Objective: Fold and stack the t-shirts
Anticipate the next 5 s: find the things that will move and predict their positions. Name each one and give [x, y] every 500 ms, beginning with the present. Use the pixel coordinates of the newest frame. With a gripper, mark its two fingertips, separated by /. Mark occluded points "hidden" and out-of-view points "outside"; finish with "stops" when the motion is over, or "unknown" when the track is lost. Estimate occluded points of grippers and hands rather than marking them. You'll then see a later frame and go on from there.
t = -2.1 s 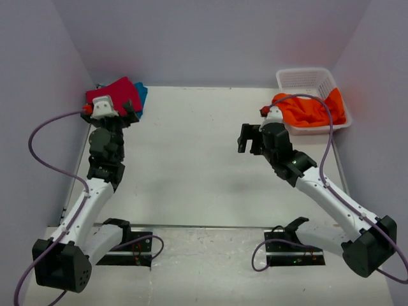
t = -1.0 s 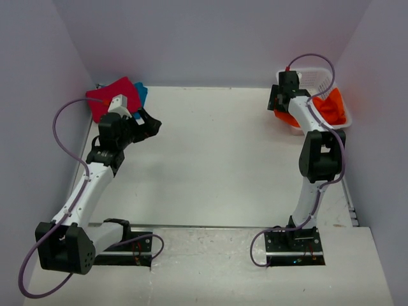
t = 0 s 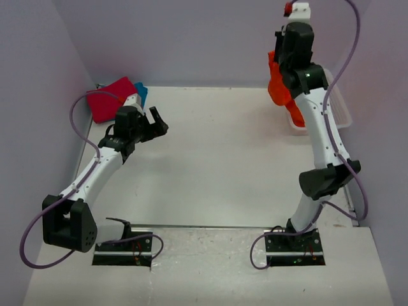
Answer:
orange t-shirt: [291, 93] [273, 120] [247, 157] [233, 161] [233, 161] [233, 161] [233, 161] [235, 160] [242, 148] [259, 131] [329, 137]
robot's left gripper: [148, 133]/[167, 126] [147, 121]/[168, 117] [128, 115]/[152, 110] [145, 127]/[168, 124] [176, 149]/[198, 149] [172, 147]/[195, 146] [169, 144]/[192, 143] [168, 146]/[191, 144] [156, 147]/[179, 144] [151, 146]/[173, 144] [155, 147]/[177, 145]
robot's right gripper: [286, 45]/[286, 45] [345, 57]/[345, 57] [223, 104]/[227, 101] [225, 119]/[247, 115] [243, 174]/[253, 174] [233, 181]/[242, 180] [230, 188]/[236, 187] [228, 179]/[228, 179] [224, 95]/[224, 95] [293, 60]/[293, 60] outside

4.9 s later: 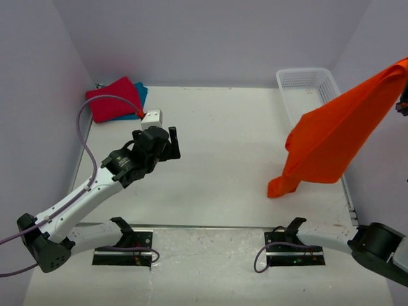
orange t-shirt: [333, 136] [309, 143] [227, 177] [224, 177] [223, 177] [223, 177] [223, 177] [223, 176] [217, 174] [205, 173] [204, 173]
robot's left gripper: [154, 147]/[177, 145] [146, 146]/[169, 143] [147, 144]/[170, 142] [179, 181]/[198, 185] [177, 204]/[189, 206] [183, 206]/[191, 208] [190, 208]/[195, 209] [190, 203]/[190, 203] [164, 155]/[164, 155] [139, 146]/[139, 146] [139, 148]/[139, 148]
robot's right gripper: outside [221, 29]/[221, 29] [191, 96]/[212, 83] [256, 122]/[281, 119] [256, 140]/[279, 137] [259, 143]/[282, 140] [258, 144]/[281, 141] [256, 149]/[278, 146] [248, 157]/[270, 155] [241, 171]/[261, 167] [241, 188]/[249, 188]

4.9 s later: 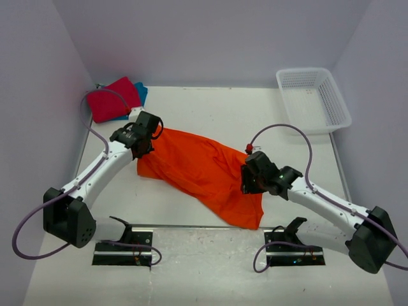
orange t-shirt: [204, 173] [204, 173] [204, 173] [204, 173] [204, 172] [217, 153] [219, 121] [201, 136] [204, 162] [211, 126] [213, 75]
robot's left gripper: [140, 149]/[140, 149] [140, 148]/[140, 148] [140, 149]/[140, 149] [141, 149]/[141, 149] [141, 148]/[141, 148] [142, 134]/[142, 134] [109, 96]/[109, 96] [55, 87]/[55, 87] [86, 67]/[86, 67] [137, 60]/[137, 60] [118, 30]/[118, 30]
robot's right gripper: [241, 188]/[250, 187] [242, 189]/[249, 189] [240, 184]/[246, 184] [240, 184]/[246, 184] [244, 185]/[244, 185] [260, 118]/[260, 118] [324, 73]/[324, 73] [364, 89]/[364, 89] [350, 93]/[350, 93] [277, 36]/[277, 36] [284, 19]/[284, 19]

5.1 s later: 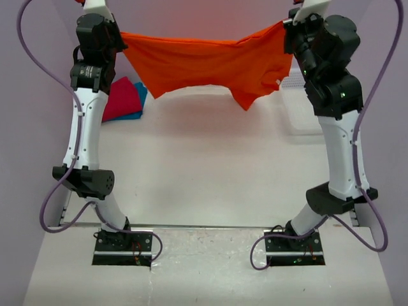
orange t-shirt: [214, 63] [233, 98] [195, 137] [214, 112] [220, 55] [214, 102] [207, 158] [205, 164] stops
robot's left gripper: [117, 31]/[117, 31] [76, 44]/[76, 44] [73, 34]/[73, 34] [130, 34]/[130, 34] [123, 14]/[123, 14] [141, 114]/[141, 114] [140, 155]/[140, 155] [138, 159]/[138, 159] [139, 164]/[139, 164] [131, 165]/[141, 161] [140, 152]/[143, 151]
robot's right gripper: [289, 19]/[289, 19] [388, 57]/[388, 57] [364, 59]/[364, 59] [286, 9]/[286, 9] [301, 7]/[301, 7] [270, 124]/[270, 124] [269, 164]/[269, 164] [266, 176]/[266, 176] [268, 180]/[268, 180] [265, 176]/[265, 176] [259, 165]/[277, 168]

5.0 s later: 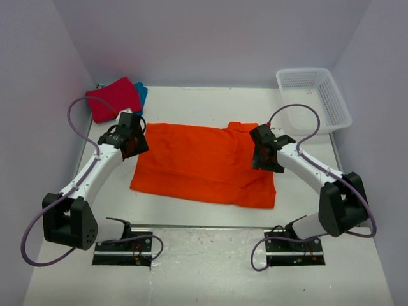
orange t-shirt: [205, 164] [205, 164] [205, 164] [200, 163] [197, 164] stops
robot's left gripper: [134, 152]/[143, 149] [150, 166]/[150, 166] [151, 171]/[151, 171] [144, 168]/[144, 168] [141, 167]/[141, 167] [138, 165]/[138, 165] [164, 150]/[164, 150] [184, 158]/[184, 158] [185, 158]/[185, 158] [188, 165]/[188, 165] [191, 171]/[191, 171]
robot's right gripper: [259, 168]/[276, 171] [263, 168]/[263, 168] [245, 185]/[245, 185] [241, 201]/[241, 201] [247, 209]/[247, 209] [242, 179]/[260, 184] [248, 174]/[258, 176] [246, 172]/[252, 174] [247, 171]/[249, 172] [247, 165]/[247, 165] [245, 160]/[245, 160]

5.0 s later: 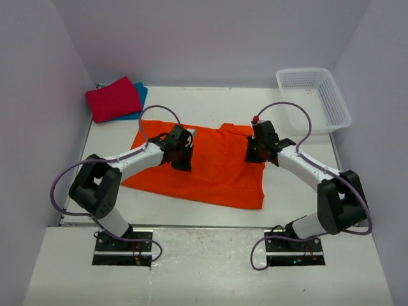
robot's left gripper: [191, 170]/[191, 170] [194, 171]/[194, 171] [216, 174]/[216, 174] [220, 172]/[221, 172] [220, 174]/[225, 176] [223, 174]/[226, 176] [218, 175]/[218, 175] [219, 169]/[219, 169] [205, 168]/[205, 168] [202, 160]/[203, 160] [210, 176]/[210, 176]
robot's right gripper: [245, 159]/[245, 159] [243, 170]/[251, 171] [245, 160]/[256, 161] [237, 182]/[237, 182] [237, 189]/[237, 189] [237, 190]/[237, 190] [235, 190]/[235, 190] [233, 189]/[233, 189] [233, 189]/[233, 189] [235, 178]/[237, 178] [238, 172]/[238, 172]

